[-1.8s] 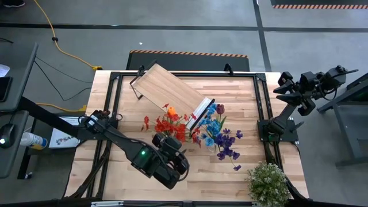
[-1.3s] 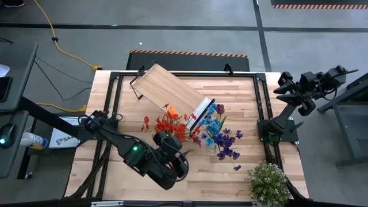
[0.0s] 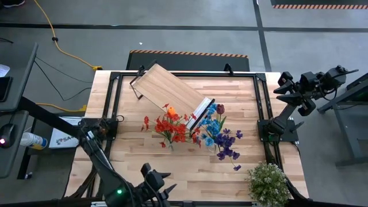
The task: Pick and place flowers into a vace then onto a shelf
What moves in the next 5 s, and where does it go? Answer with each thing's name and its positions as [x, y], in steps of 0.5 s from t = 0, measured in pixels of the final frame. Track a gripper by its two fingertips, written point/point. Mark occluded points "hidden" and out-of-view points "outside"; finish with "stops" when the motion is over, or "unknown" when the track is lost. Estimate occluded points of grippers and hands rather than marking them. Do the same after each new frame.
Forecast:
robot's left gripper: [170, 173]/[176, 184] [164, 168]/[172, 176] [162, 161]/[169, 167] [165, 157]/[172, 163] [166, 158]/[173, 164] [163, 157]/[175, 166] [165, 153]/[176, 160] [167, 145]/[178, 151] [168, 143]/[179, 150] [164, 142]/[175, 148] [165, 140]/[176, 145]

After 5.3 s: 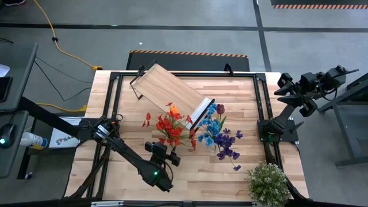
glass vase with red and orange flowers: [171, 128] [171, 128] [171, 128] [171, 128] [171, 128] [171, 127] [170, 127] [170, 124] [166, 115] [156, 101] [141, 69]
robot's left gripper: [165, 138]/[176, 144] [167, 136]/[178, 141] [166, 137]/[177, 142] [166, 137]/[177, 142] [166, 135]/[178, 140] [167, 136]/[176, 140] [168, 137]/[175, 139] [166, 135]/[174, 138] [166, 132]/[175, 136] [161, 117]/[169, 121] [149, 80]/[158, 82]

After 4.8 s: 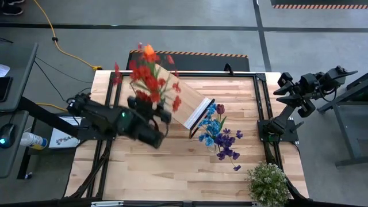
glass vase with red and orange flowers: [148, 83] [129, 47] [123, 36] [140, 34] [149, 37] [144, 46] [141, 52] [143, 52] stops
robot's left gripper: [156, 95]/[165, 99] [136, 64]/[146, 65] [128, 53]/[138, 53] [146, 47]/[155, 48] [150, 56]/[158, 57] [145, 67]/[153, 68] [145, 68]/[153, 69] [146, 69]/[154, 70] [147, 72]/[155, 73] stops

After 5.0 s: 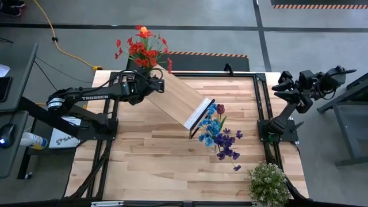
robot's left gripper: [146, 74]/[156, 75] [145, 72]/[158, 74] [146, 73]/[160, 75] [145, 73]/[159, 77] [147, 82]/[159, 89] [153, 100]/[162, 111] [154, 109]/[160, 123] [156, 113]/[163, 126] stops
robot's right gripper: [274, 94]/[271, 89] [274, 94]/[271, 89] [274, 94]/[271, 89] [274, 94]/[271, 89] [274, 94]/[271, 89] [278, 101]/[274, 97] [279, 102]/[274, 97] [278, 104]/[273, 100] [266, 126]/[262, 121] [257, 123]/[256, 118] [249, 126]/[250, 122]

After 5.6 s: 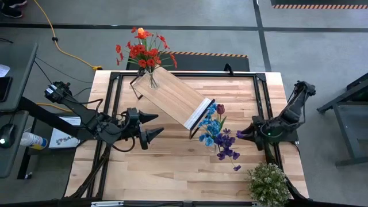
robot's right gripper: [240, 137]/[240, 133] [236, 135]/[235, 131] [232, 133]/[232, 128] [229, 132]/[229, 128] [226, 133]/[226, 129] [225, 136]/[225, 133] [224, 134]/[224, 130] [224, 133]/[224, 130] [224, 134]/[224, 129] [224, 137]/[223, 129] [221, 141]/[219, 132]

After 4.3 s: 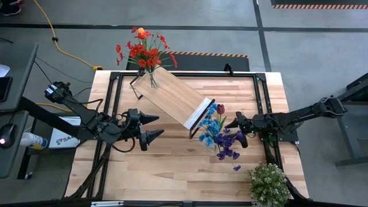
robot's right gripper: [224, 135]/[223, 128] [223, 140]/[221, 131] [218, 142]/[216, 133] [214, 143]/[213, 134] [214, 143]/[213, 134] [215, 144]/[213, 136] [215, 146]/[213, 134] stops

